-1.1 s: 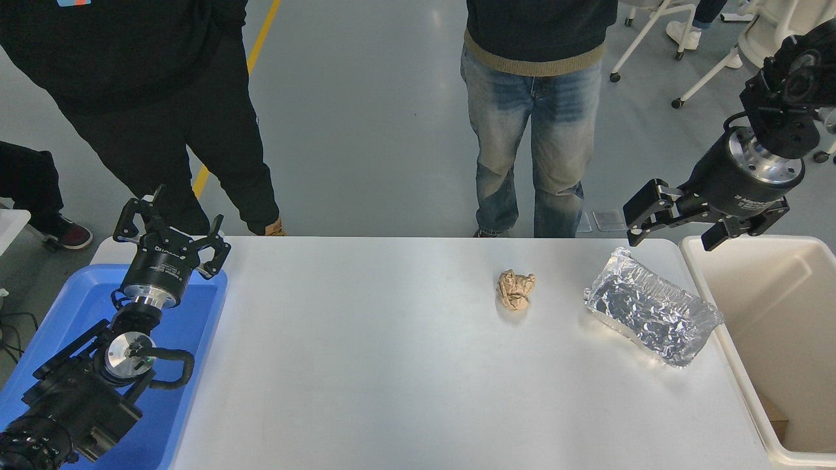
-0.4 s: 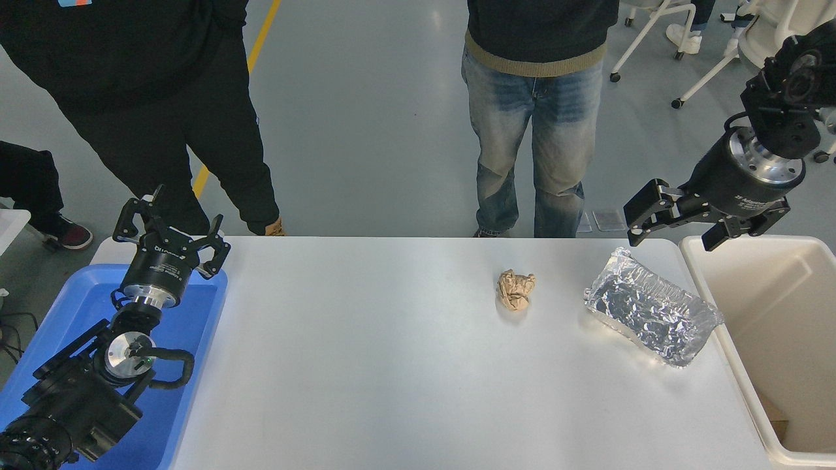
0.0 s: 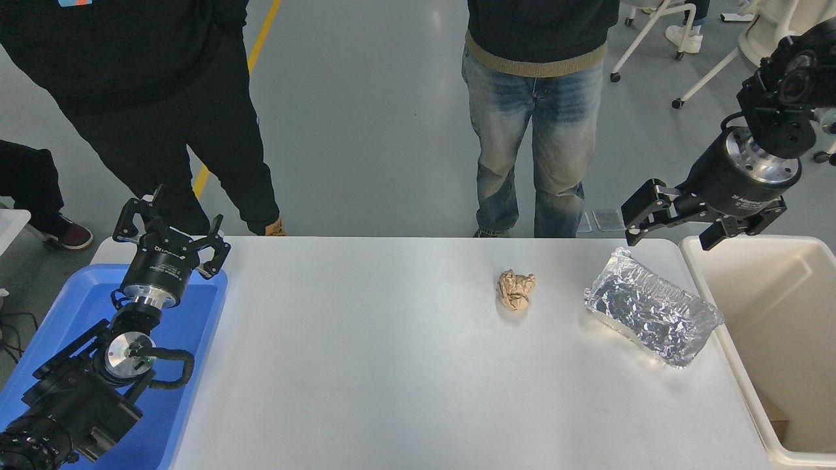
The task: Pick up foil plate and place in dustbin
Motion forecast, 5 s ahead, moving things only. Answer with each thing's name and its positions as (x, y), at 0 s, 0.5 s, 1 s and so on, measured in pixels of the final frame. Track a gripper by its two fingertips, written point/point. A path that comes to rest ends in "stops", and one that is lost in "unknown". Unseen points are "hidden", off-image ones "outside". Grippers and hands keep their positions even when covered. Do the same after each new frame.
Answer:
robot's right gripper: (634, 238)/(704, 243) (634, 238)/(703, 243) (649, 222)/(719, 233) (659, 209)/(729, 224) (675, 276)/(744, 288) (693, 306)/(758, 319) (696, 321)/(754, 338) (705, 333)/(748, 354) (699, 335)/(740, 359) (699, 350)/(699, 350) (692, 347)/(692, 347)

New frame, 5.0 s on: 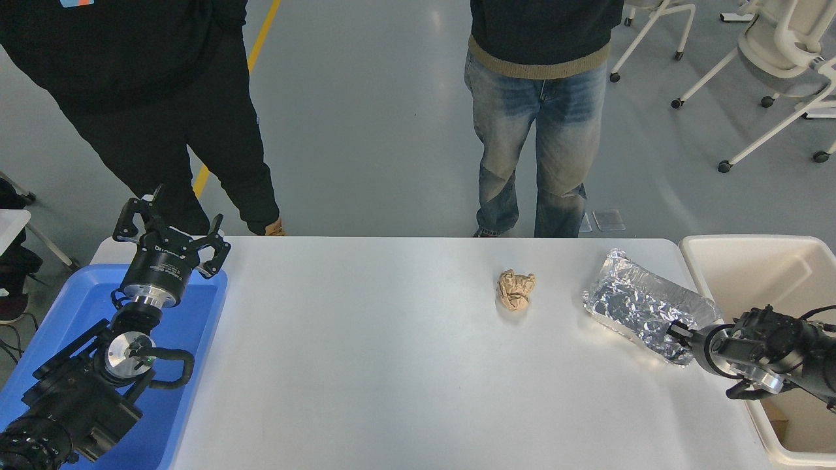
silver foil tray: (650, 307) (678, 264) (682, 207) (683, 147) (702, 139) (755, 152) (807, 192) (826, 260) (818, 317) (810, 333) hidden
robot's right gripper: (692, 346)/(692, 346) (728, 295)/(728, 295) (730, 237)/(730, 237) (746, 180)/(746, 180) (758, 175)/(758, 175) (830, 185)/(830, 185) outside outside outside outside (780, 246)/(831, 282)

